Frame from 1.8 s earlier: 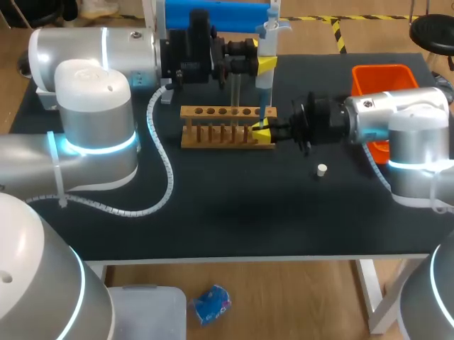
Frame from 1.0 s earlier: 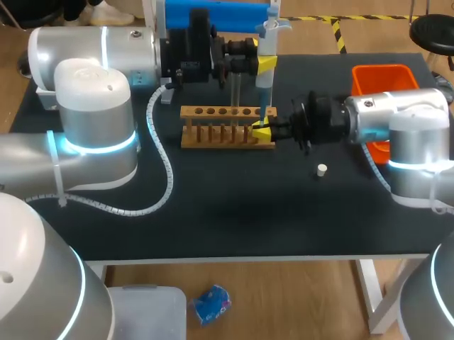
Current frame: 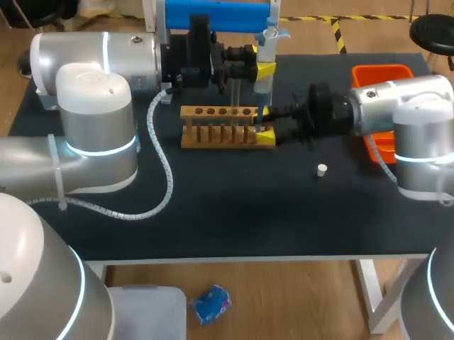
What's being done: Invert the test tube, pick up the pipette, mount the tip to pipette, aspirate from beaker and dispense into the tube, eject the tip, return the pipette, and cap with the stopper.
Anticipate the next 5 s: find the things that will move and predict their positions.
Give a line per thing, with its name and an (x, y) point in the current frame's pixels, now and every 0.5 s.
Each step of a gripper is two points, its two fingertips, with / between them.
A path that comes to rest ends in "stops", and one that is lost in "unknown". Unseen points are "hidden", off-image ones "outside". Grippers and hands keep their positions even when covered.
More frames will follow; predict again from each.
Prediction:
white and blue pipette: (266, 62) (266, 62) (263, 61) (211, 50) (190, 59) (175, 50) (118, 49) (105, 48) (102, 46) (102, 49) (104, 56)
blue pipette tip: (258, 127) (258, 128) (255, 126) (207, 118) (189, 126) (180, 121) (133, 114) (122, 114) (119, 111) (119, 112) (121, 118)
robot's left gripper: (273, 56)/(275, 64) (273, 56)/(275, 65) (269, 54)/(271, 62) (213, 42)/(219, 49) (193, 50)/(199, 58) (176, 43)/(182, 49) (121, 40)/(125, 47) (109, 40)/(112, 48) (107, 37)/(110, 45) (105, 40)/(108, 47) (108, 49)/(111, 56)
robot's right gripper: (253, 137)/(250, 122) (276, 152)/(269, 123) (288, 150)/(280, 121) (288, 150)/(279, 122) (288, 151)/(279, 122) (275, 149)/(269, 119) (238, 152)/(234, 120) (228, 150)/(224, 118) (223, 149)/(220, 117) (213, 149)/(213, 118) (205, 150)/(205, 119)

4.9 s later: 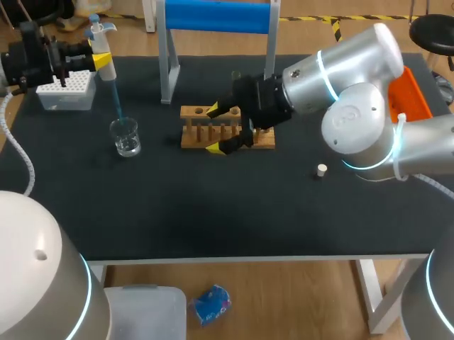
white and blue pipette: (104, 55) (106, 63) (105, 65) (105, 65) (105, 65) (106, 68) (108, 73) (109, 78) stops
blue pipette tip: (121, 117) (123, 124) (123, 127) (123, 127) (123, 127) (123, 128) (124, 130) (124, 132) (126, 134) stops
robot's left gripper: (108, 47)/(110, 54) (111, 56)/(113, 63) (109, 58)/(111, 65) (109, 58)/(111, 65) (109, 58)/(111, 65) (110, 61)/(112, 67) (112, 65)/(114, 72) (113, 70)/(116, 77) (115, 73)/(117, 79) stops
robot's right gripper: (206, 150)/(206, 119) (201, 145)/(203, 115) (182, 152)/(188, 123) (167, 162)/(176, 135) (156, 169)/(166, 143) (151, 170)/(161, 144) stops

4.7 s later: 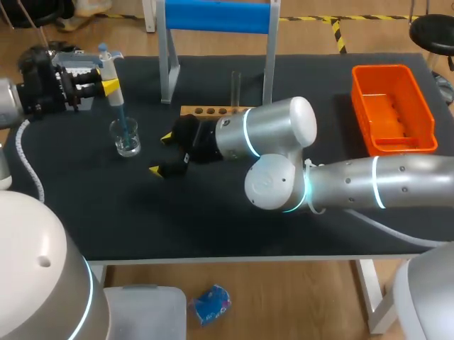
robot's right gripper: (150, 170)/(160, 144) (150, 170)/(159, 144) (152, 162)/(160, 135) (160, 140)/(165, 110) (166, 114)/(166, 83) (156, 90)/(152, 59) (152, 85)/(145, 56) (141, 69)/(138, 55) (120, 46)/(120, 46) (101, 42)/(101, 42) (98, 43)/(98, 43)

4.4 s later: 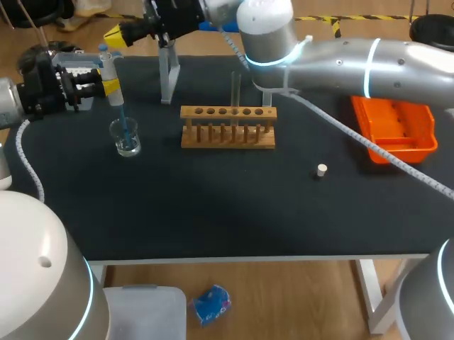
robot's right gripper: (103, 42)/(103, 42) (98, 42)/(98, 42) (97, 43)/(97, 43) (98, 45)/(98, 45) (100, 50)/(100, 50) (100, 53)/(100, 53) (97, 48)/(97, 47) (96, 40)/(96, 40) (131, 47)/(129, 37) (189, 67)/(183, 42) (229, 66)/(224, 42)

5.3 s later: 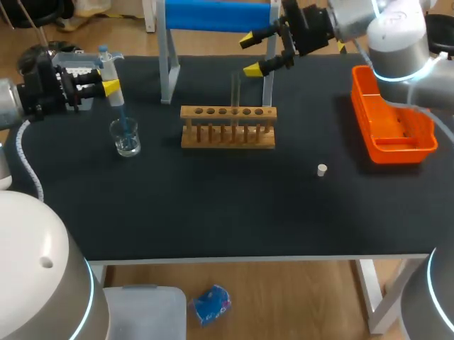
white and blue pipette: (111, 81) (111, 81) (111, 81) (110, 77) (108, 72) (107, 67) (106, 59) (110, 28) (145, 10) (188, 0) (226, 0)
blue pipette tip: (127, 135) (127, 135) (127, 135) (127, 133) (126, 131) (126, 128) (123, 123) (125, 100) (154, 73) (190, 51) (221, 50)
robot's left gripper: (116, 75)/(118, 81) (116, 75)/(118, 81) (116, 75)/(118, 81) (116, 75)/(118, 81) (113, 70)/(116, 76) (111, 60)/(114, 66) (111, 57)/(114, 63) (113, 23)/(116, 29) outside outside outside
robot's right gripper: (242, 73)/(238, 49) (248, 87)/(244, 64) (247, 97)/(243, 74) stops

